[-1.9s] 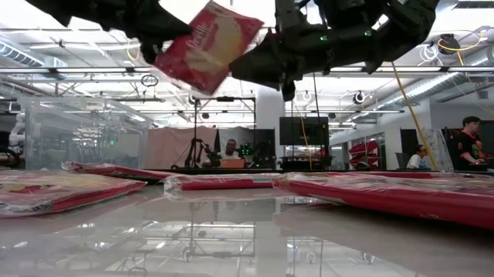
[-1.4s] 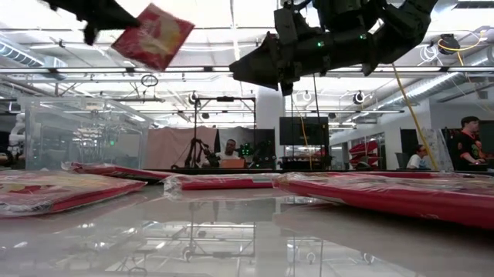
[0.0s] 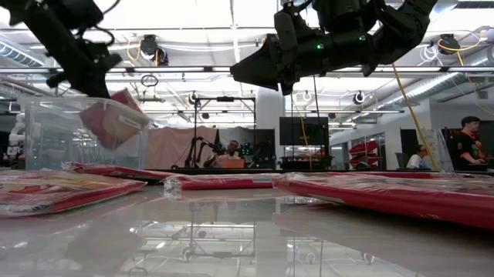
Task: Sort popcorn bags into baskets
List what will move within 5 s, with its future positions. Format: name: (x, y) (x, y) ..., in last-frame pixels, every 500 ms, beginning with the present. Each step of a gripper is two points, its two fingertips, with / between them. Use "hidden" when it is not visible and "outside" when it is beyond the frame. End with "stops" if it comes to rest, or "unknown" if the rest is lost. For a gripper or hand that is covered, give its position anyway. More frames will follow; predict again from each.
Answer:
red popcorn bag: (114, 119) (109, 133) (105, 140) (95, 159) (91, 166) stops
robot's left gripper: (109, 105)/(110, 105) (104, 117)/(106, 116) (101, 126)/(103, 125) (103, 125)/(105, 125) (110, 110)/(120, 107) (148, 84)/(151, 79) (147, 75)/(145, 70) (113, 104)/(110, 98) (88, 147)/(94, 141) (75, 162)/(83, 158) (83, 170)/(91, 166)
robot's right gripper: (230, 72)/(234, 78) (230, 72)/(234, 78) (230, 72)/(234, 78) (230, 72)/(234, 78) (230, 71)/(234, 78) (238, 98)/(242, 105) (250, 112)/(255, 118) (249, 109)/(252, 111) (264, 122)/(266, 123) (267, 115)/(267, 118) (265, 103)/(264, 108)

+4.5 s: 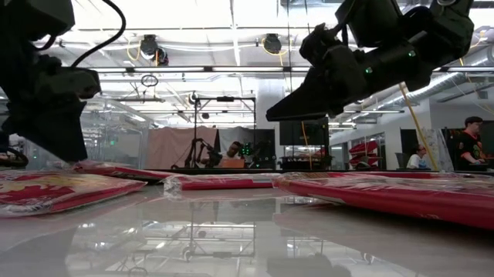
red popcorn bag: (125, 172) (127, 172) (158, 168) (195, 159) (205, 172) (206, 172) (207, 172) (219, 157) (226, 107) (225, 70) (225, 64)
robot's left gripper: (75, 162)/(83, 158) (83, 170)/(91, 166) (113, 152)/(113, 152) (165, 93)/(165, 93) (182, 105)/(183, 104) (164, 171)/(171, 172) (164, 182)/(168, 181) (186, 165)/(186, 165) (198, 97)/(198, 97) (204, 62)/(204, 62) (205, 59)/(205, 59)
robot's right gripper: (267, 115)/(267, 118) (265, 103)/(264, 108) (260, 92)/(264, 100) (257, 86)/(262, 92) (250, 104)/(257, 111) (252, 114)/(257, 118) (252, 113)/(257, 117) (253, 114)/(260, 119) (253, 115)/(260, 122) (243, 70)/(247, 80) (237, 54)/(239, 63)

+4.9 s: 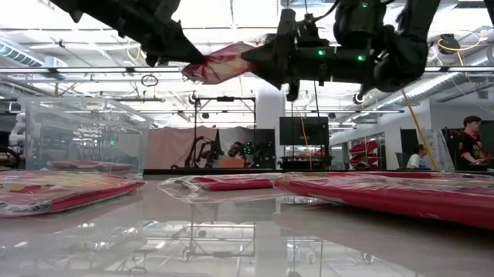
red popcorn bag: (224, 63) (228, 66) (225, 72) (224, 78) (223, 84) (200, 76) (171, 64) (141, 58) (118, 88) (108, 120) (101, 137)
robot's left gripper: (204, 61)/(204, 60) (200, 59)/(201, 57) (181, 46)/(184, 32) (189, 71)/(192, 56) (212, 85)/(214, 70) (211, 77)/(211, 75) (171, 60)/(171, 58) (129, 52)/(130, 51) (110, 84)/(111, 83) (103, 113)/(105, 113) (102, 119)/(104, 119)
robot's right gripper: (239, 56)/(243, 66) (235, 63)/(236, 64) (232, 66)/(233, 68) (232, 77)/(232, 79) (232, 78)/(232, 81) (232, 78)/(232, 81) (233, 88)/(236, 97) (228, 80)/(230, 90) (228, 78)/(229, 88) (228, 77)/(229, 87) (227, 67)/(228, 78)

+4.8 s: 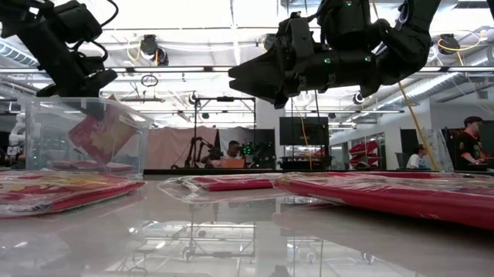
red popcorn bag: (103, 131) (98, 146) (93, 162) stops
red popcorn bag: (234, 182) (234, 182) (234, 182) (234, 182) (234, 182) (234, 182) (237, 182) (244, 182) (247, 162) (248, 137) (250, 121)
robot's left gripper: (101, 119)/(102, 119) (101, 123)/(106, 122) (104, 116)/(117, 115) (142, 76)/(145, 71) (157, 55)/(156, 49) (173, 75)/(162, 68) (190, 148)/(174, 162) (191, 189)/(182, 197) (206, 155)/(206, 155) (220, 97)/(220, 96) (226, 83)/(226, 83)
robot's right gripper: (228, 74)/(229, 85) (227, 66)/(228, 78) (227, 68)/(228, 79) (232, 101)/(236, 111) (262, 138)/(267, 145) (268, 137)/(272, 143) (268, 136)/(272, 142) (267, 133)/(271, 140) (258, 109)/(262, 120) (276, 111)/(281, 111) (269, 130)/(278, 127)

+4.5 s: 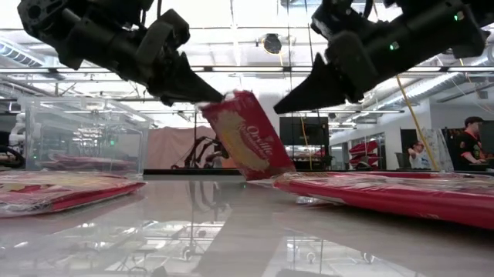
red popcorn bag: (248, 137) (250, 121) (252, 105) (252, 92) (246, 90) (236, 92) (222, 87) (218, 50) (215, 13) (218, 1) (217, 11)
robot's left gripper: (220, 97)/(220, 96) (226, 83)/(226, 83) (228, 74)/(228, 73) (222, 30)/(221, 18) (227, 50)/(226, 39) (229, 72)/(229, 72) (203, 67)/(203, 66) (172, 15)/(172, 12) outside outside outside
robot's right gripper: (276, 111)/(281, 111) (269, 130)/(278, 127) (267, 148)/(269, 147) (276, 109)/(276, 110) (268, 92)/(268, 93) (267, 94)/(267, 95) (277, 102)/(278, 104) (246, 85)/(253, 92) (232, 23)/(238, 35) outside outside

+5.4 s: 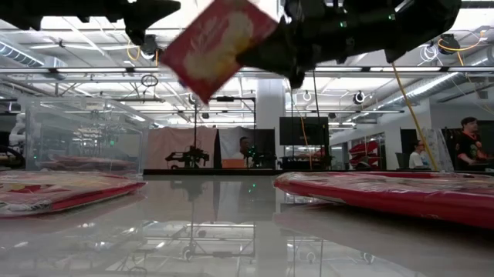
red popcorn bag: (220, 46) (222, 59) (223, 73) (223, 72) (222, 68) (208, 58) (165, 47) (129, 69) (117, 113) (103, 147) (93, 157)
robot's left gripper: (180, 5)/outside (208, 36)/(205, 18) (211, 24)/(207, 5) (204, 58)/(202, 45) (217, 51)/(216, 45) (202, 31)/(202, 29) (161, 33)/(161, 32) (126, 60)/(127, 60) (114, 97)/(116, 97) (115, 113)/(117, 113) (133, 91)/(135, 90)
robot's right gripper: (237, 61)/(237, 61) (242, 78)/(242, 78) (247, 87)/(247, 87) (246, 85)/(246, 85) (245, 81)/(245, 81) (248, 84)/(252, 89) (259, 100)/(264, 105) (259, 90)/(264, 97) (260, 92)/(265, 98) stops

